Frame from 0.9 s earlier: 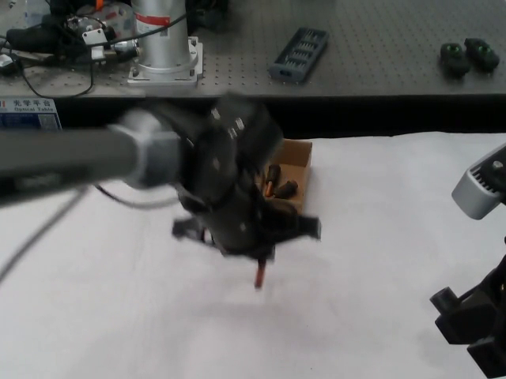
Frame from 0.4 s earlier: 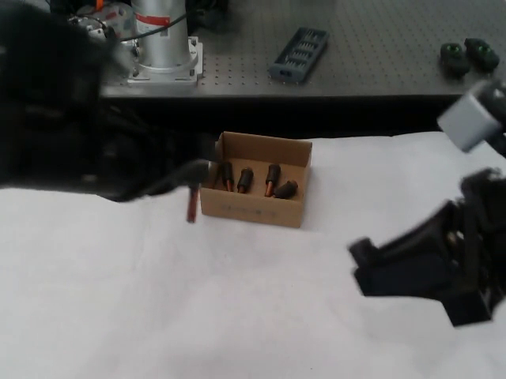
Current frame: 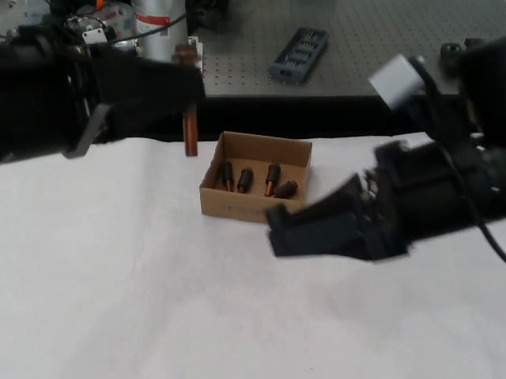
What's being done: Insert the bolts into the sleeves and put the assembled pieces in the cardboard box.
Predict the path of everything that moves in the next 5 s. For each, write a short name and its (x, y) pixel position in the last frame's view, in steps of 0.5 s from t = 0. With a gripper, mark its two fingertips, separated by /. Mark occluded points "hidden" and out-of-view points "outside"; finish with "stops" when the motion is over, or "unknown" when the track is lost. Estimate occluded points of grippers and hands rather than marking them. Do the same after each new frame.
copper bolt: (188, 100) (195, 98) (197, 95) (196, 90) (195, 85) (197, 82) (202, 83) (207, 87) (210, 114) (222, 151) (236, 158)
black sleeve: (282, 229) (228, 192) (217, 185) (213, 175) (210, 169) (209, 164) (211, 158) (214, 152) (217, 156) (222, 153) (233, 143)
left gripper: (203, 84)/(196, 84) (210, 82)/(203, 82) (213, 77)/(205, 77) (211, 71)/(204, 71) (209, 64)/(202, 65) (211, 62)/(204, 62) (218, 66)/(210, 66) (222, 71)/(214, 72) (223, 99)/(216, 98) (236, 130)/(223, 124) (193, 164)/(177, 155)
right gripper: (272, 245)/(277, 233) (217, 209)/(223, 197) (206, 202)/(212, 190) (202, 194)/(208, 182) (199, 188)/(205, 176) (198, 183)/(204, 171) (198, 175)/(204, 164) (201, 169)/(207, 158) (205, 173)/(211, 162) (208, 172)/(215, 160) (220, 160)/(226, 150)

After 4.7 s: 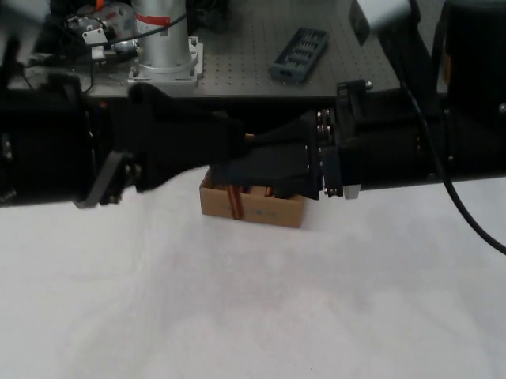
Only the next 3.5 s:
copper bolt: (229, 165) (241, 153) (253, 141) (262, 158) (261, 175) (260, 182) stops
black sleeve: (225, 148) (238, 139) (251, 130) (262, 149) (260, 169) (259, 178) stops
left gripper: (244, 140)/(228, 130) (158, 181)/(143, 172) (72, 222)/(59, 214) (18, 250)/(5, 243) (17, 254)/(5, 247) (17, 256)/(4, 249) (63, 351)/(24, 336) outside
right gripper: (210, 168)/(217, 157) (226, 155)/(232, 145) (241, 141)/(248, 132) (253, 156)/(260, 147) (255, 160)/(265, 144) (266, 141)/(274, 105) (357, 208)/(372, 172) (454, 370)/(474, 362)

